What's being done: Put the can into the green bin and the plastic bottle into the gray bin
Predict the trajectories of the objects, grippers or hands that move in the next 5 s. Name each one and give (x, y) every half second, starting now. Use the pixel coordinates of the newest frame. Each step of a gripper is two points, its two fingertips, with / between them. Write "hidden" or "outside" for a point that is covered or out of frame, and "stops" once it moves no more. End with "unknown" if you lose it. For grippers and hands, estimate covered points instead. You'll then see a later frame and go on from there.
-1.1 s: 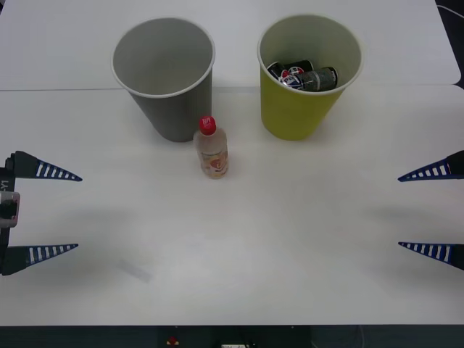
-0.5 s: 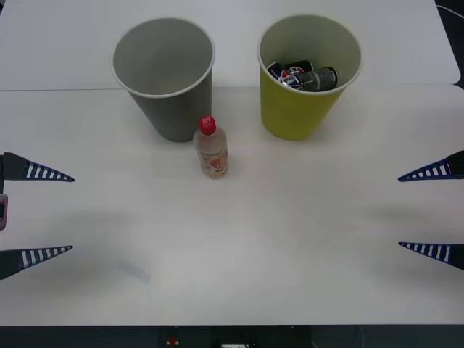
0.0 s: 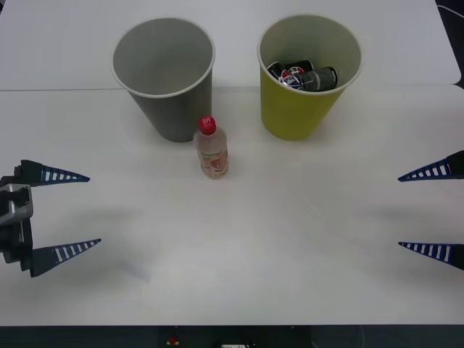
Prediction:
plastic bottle with red cap: (212, 149) (212, 149) (212, 149) (212, 149) (212, 149) (212, 149) (212, 149) (212, 148) (212, 148) (216, 148) (202, 166)
robot's left gripper: (98, 239)/(87, 184) (125, 232)/(104, 186) (156, 227)/(130, 191) (182, 213)/(151, 185) (204, 195)/(167, 175) (223, 179)/(185, 162) (231, 165)/(193, 150) (236, 153)/(197, 138) (229, 148)/(207, 139) (225, 150)/(217, 146) (217, 169)/(209, 163)

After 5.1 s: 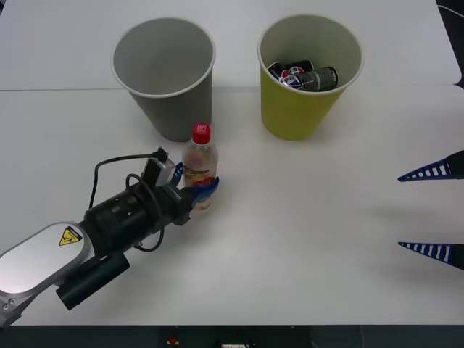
plastic bottle with red cap: (199, 168) (177, 159) (155, 135) (132, 100) (107, 61) (115, 34) (144, 16) (156, 27) (165, 90) (171, 106) (162, 99)
robot's left gripper: (213, 172)/(205, 166) (191, 170)/(184, 163) (174, 147)/(167, 141) (143, 115)/(135, 109) (111, 74)/(103, 69) (127, 33)/(119, 28) (155, 22)/(147, 18) (168, 25)/(145, 12) (164, 39)/(131, 13) (139, 84)/(115, 49) (107, 151)/(89, 103)

